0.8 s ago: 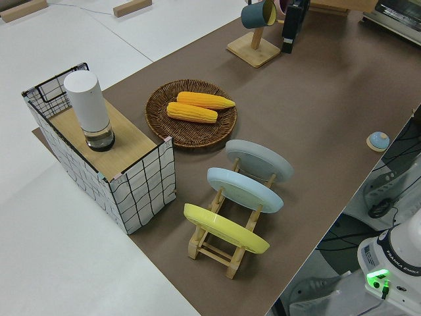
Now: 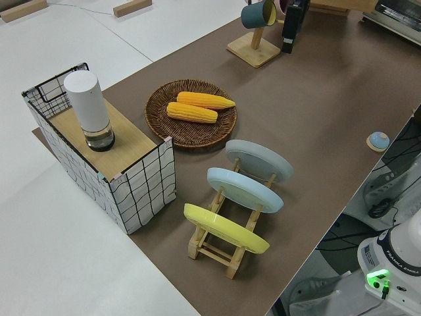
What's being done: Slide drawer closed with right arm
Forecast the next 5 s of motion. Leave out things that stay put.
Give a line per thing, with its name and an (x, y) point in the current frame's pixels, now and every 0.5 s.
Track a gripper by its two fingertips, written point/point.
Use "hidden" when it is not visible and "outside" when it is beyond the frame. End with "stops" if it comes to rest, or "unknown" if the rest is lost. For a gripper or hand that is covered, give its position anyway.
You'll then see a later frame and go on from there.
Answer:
right black gripper: outside outside outside outside outside (367, 14)/(371, 15) (354, 22)/(356, 23) (342, 21)/(344, 22) (332, 11)/(334, 11) outside outside

